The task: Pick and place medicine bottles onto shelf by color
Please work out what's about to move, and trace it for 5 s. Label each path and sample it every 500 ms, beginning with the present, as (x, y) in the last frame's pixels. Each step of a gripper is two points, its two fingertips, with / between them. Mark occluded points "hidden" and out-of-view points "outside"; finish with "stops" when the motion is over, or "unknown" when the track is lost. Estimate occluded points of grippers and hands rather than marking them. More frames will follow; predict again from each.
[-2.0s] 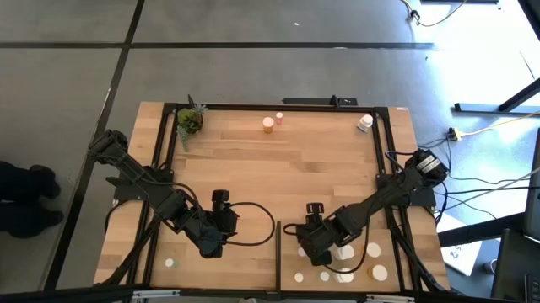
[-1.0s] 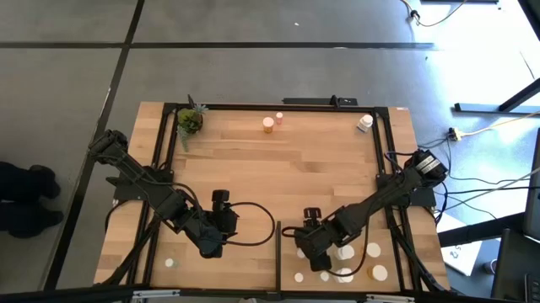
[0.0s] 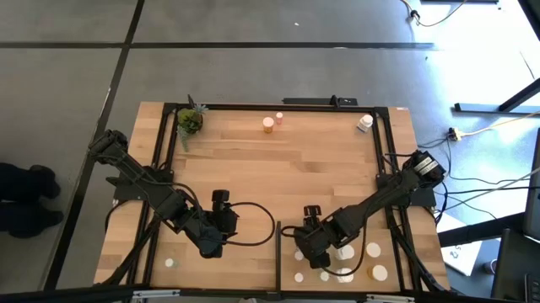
robot's left gripper: (239, 218)/(237, 232) (239, 218)/(237, 232) (239, 218)/(237, 233) (239, 218)/(237, 233) (239, 218)/(237, 233) (239, 218)/(237, 233) (240, 220)/(238, 235) (242, 236)/(237, 252) (243, 236)/(238, 251) (243, 235)/(238, 250) (232, 231)/(230, 246)
robot's right gripper: (304, 245)/(303, 232) (321, 226)/(322, 213) (336, 230)/(337, 217) (343, 241)/(344, 228) (343, 246)/(345, 233) (352, 230)/(356, 218) (360, 235)/(364, 223) (364, 237)/(368, 225) (365, 244)/(369, 232) (356, 238)/(359, 226) (347, 233)/(351, 220)

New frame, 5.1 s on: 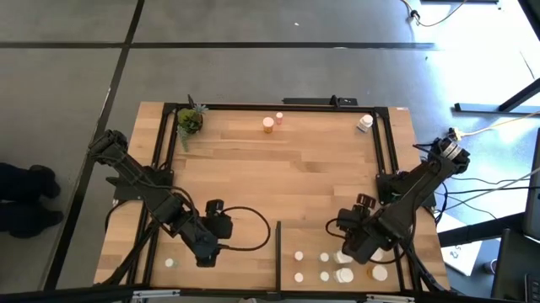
robot's left gripper: (230, 231)/(229, 246) (231, 225)/(229, 239) (238, 212)/(237, 227) (248, 180)/(248, 193) (253, 149)/(253, 160) (252, 130)/(251, 141) (254, 139)/(252, 150) (254, 136)/(251, 147) (260, 139)/(257, 149) (265, 134)/(262, 144) (264, 130)/(262, 141)
robot's right gripper: (345, 230)/(349, 218) (338, 224)/(341, 211) (329, 207)/(332, 194) (326, 197)/(329, 184) (324, 174)/(328, 162) (325, 160)/(328, 149) (338, 140)/(345, 131) (345, 121)/(355, 116) (348, 117)/(358, 112) (352, 114)/(362, 110) (356, 114)/(367, 110)

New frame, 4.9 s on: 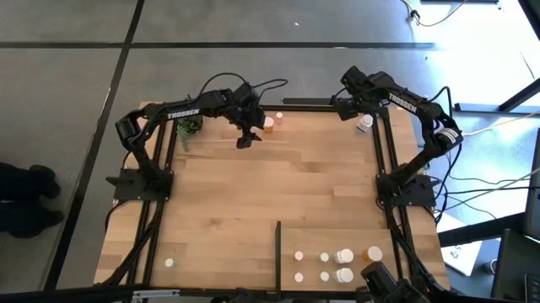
robot's left gripper: (263, 130)/(261, 141) (265, 128)/(263, 139) (266, 123)/(265, 134) (266, 123)/(265, 133) (269, 119)/(268, 130) (264, 111)/(264, 121) (267, 114)/(267, 125) (271, 121)/(270, 132) (275, 130)/(274, 141) (279, 139)/(277, 150) (283, 140)/(281, 152)
robot's right gripper: (356, 114)/(366, 111) (356, 117)/(367, 113) (355, 118)/(365, 113) (357, 117)/(368, 114) (358, 117)/(368, 114) (358, 117)/(368, 114) (354, 120)/(364, 116) (360, 128)/(371, 123) (353, 134)/(364, 132) (353, 129)/(364, 129) (352, 127)/(362, 129)

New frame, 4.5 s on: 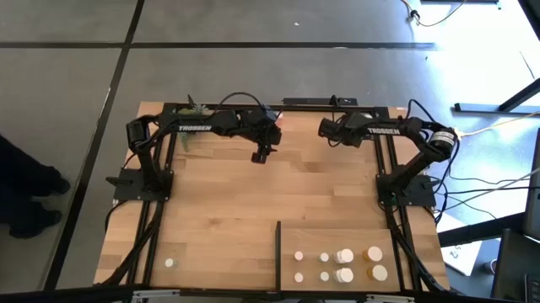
robot's right gripper: (353, 129)/(364, 129) (352, 127)/(362, 129) (353, 129)/(364, 132) (356, 130)/(369, 135) (359, 125)/(373, 131) (358, 121)/(371, 127) (359, 120)/(372, 125) (361, 118)/(374, 125) (363, 119)/(372, 123) (364, 120)/(370, 123) (366, 122)/(367, 122)

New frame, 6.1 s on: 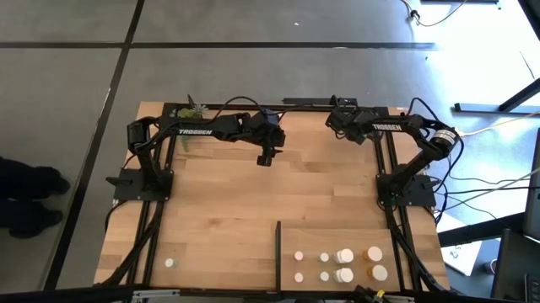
robot's right gripper: (357, 123)/(370, 128) (360, 116)/(374, 123) (362, 116)/(376, 123) (364, 116)/(376, 122) (366, 117)/(375, 121) (365, 118)/(374, 123) (366, 116)/(376, 121) (367, 117)/(376, 121) stops

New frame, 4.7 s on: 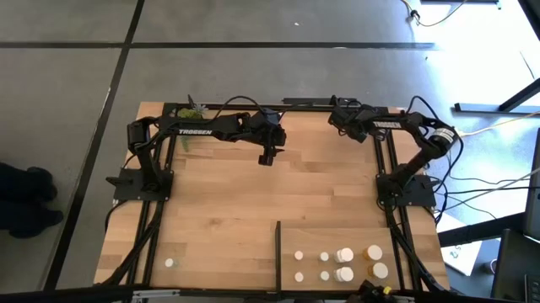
robot's right gripper: (366, 120)/(374, 124) (366, 121)/(374, 124) (362, 122)/(369, 125) (357, 127)/(365, 129) (363, 130)/(372, 131) (361, 131)/(370, 130) (356, 130)/(365, 128) (361, 128)/(369, 125) stops

